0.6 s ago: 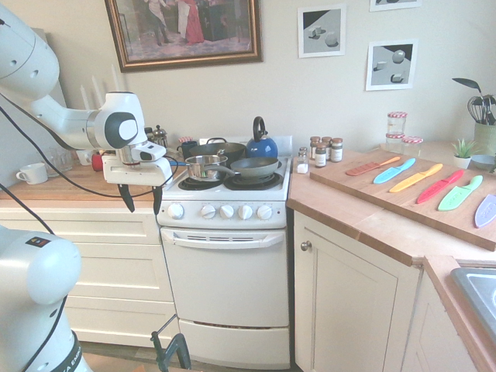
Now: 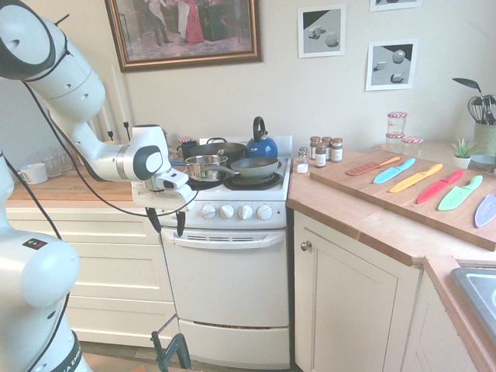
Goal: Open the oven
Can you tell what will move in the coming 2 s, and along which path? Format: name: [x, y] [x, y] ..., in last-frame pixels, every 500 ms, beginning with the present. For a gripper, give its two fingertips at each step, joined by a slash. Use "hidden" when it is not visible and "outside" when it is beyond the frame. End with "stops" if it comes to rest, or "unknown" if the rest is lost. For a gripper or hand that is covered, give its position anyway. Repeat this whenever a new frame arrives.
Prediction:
robot gripper: [159, 232]/[180, 236] [183, 236]/[205, 237] [192, 239]/[214, 240] [200, 243]/[223, 244] [205, 245]/[229, 246]

